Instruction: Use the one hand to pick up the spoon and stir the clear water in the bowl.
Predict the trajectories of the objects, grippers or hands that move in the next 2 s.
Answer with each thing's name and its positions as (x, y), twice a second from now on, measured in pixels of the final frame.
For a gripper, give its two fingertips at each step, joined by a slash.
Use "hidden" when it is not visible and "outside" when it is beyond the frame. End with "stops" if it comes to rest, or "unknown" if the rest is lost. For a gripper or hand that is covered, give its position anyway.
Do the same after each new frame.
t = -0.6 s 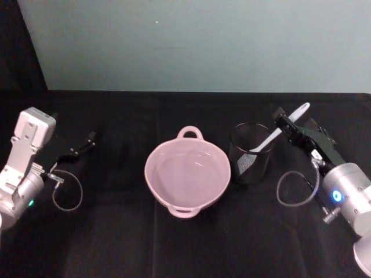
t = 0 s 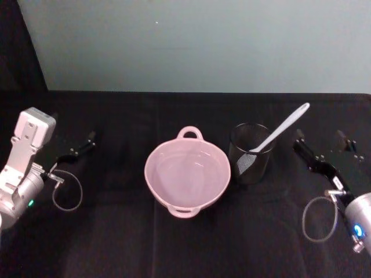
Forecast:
robot's right gripper: (297, 136)/(337, 135) (317, 147)/(360, 143) stops

